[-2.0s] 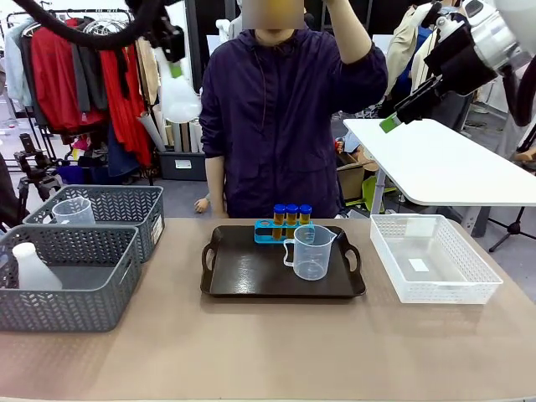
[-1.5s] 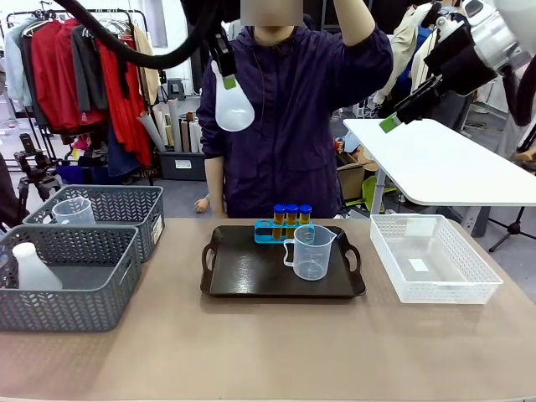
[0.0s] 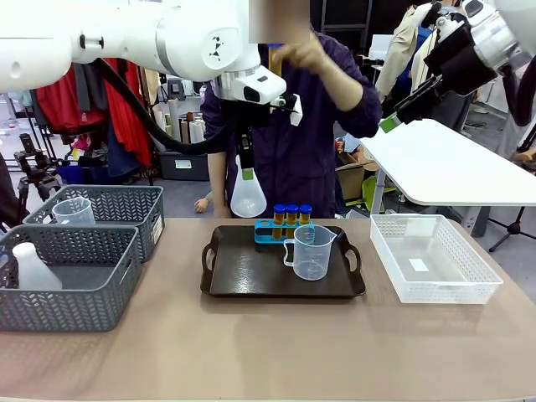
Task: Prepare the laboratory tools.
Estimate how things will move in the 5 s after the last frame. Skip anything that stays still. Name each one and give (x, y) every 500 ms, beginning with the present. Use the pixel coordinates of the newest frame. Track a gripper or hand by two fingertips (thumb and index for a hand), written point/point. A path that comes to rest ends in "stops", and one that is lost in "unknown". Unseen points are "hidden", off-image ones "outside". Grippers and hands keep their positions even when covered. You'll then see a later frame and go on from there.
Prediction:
translucent white conical flask: (248, 188) (248, 193) (247, 207) (244, 199) (242, 196) (244, 202) (247, 215) (249, 227) (248, 239) (248, 250) (249, 255)
blue-capped test tube of amber liquid: (275, 64) (263, 161) (262, 205) (264, 218) stops
hand on the right: (280, 52)/(273, 57) (267, 145)/(259, 143) (266, 189)/(258, 188) (269, 201)/(260, 201) (301, 201)/(301, 205) (333, 200)/(340, 208) (334, 211)/(339, 218) (332, 217)/(337, 224) (327, 216)/(332, 222) (321, 215)/(326, 221) outside
hand on the left: (229, 218)/(224, 229) (230, 217)/(225, 227) (231, 215)/(226, 226) (233, 216)/(227, 227) (236, 211)/(231, 221) (237, 208)/(233, 217) (236, 214)/(231, 223) (233, 217)/(228, 225) (227, 216)/(222, 224) (221, 215)/(215, 222) outside
robot's left gripper: (249, 178)/(248, 168) (249, 180)/(248, 170) (251, 199)/(250, 190) (246, 186)/(244, 177) (244, 185)/(242, 176) (245, 186)/(243, 176) (249, 199)/(248, 190) (255, 223)/(255, 213) (260, 236)/(259, 226) (255, 246)/(254, 236) (254, 248)/(253, 238)

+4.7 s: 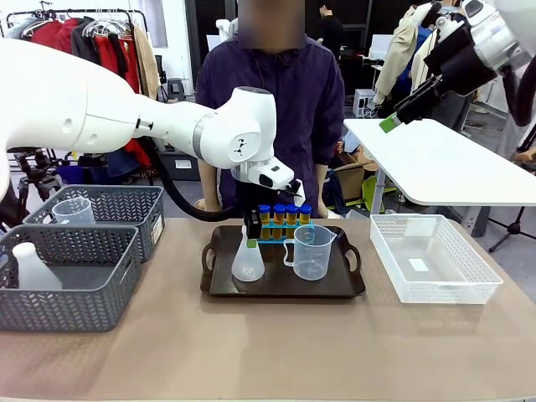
robot's left gripper: (253, 247)/(252, 238) (254, 248)/(253, 238) (255, 248)/(251, 231) (255, 245)/(250, 224) (254, 239)/(249, 219) (255, 240)/(250, 220) (247, 227)/(242, 206) (232, 172)/(224, 155) (207, 127)/(203, 113) (196, 115)/(195, 101) (193, 116)/(193, 102)

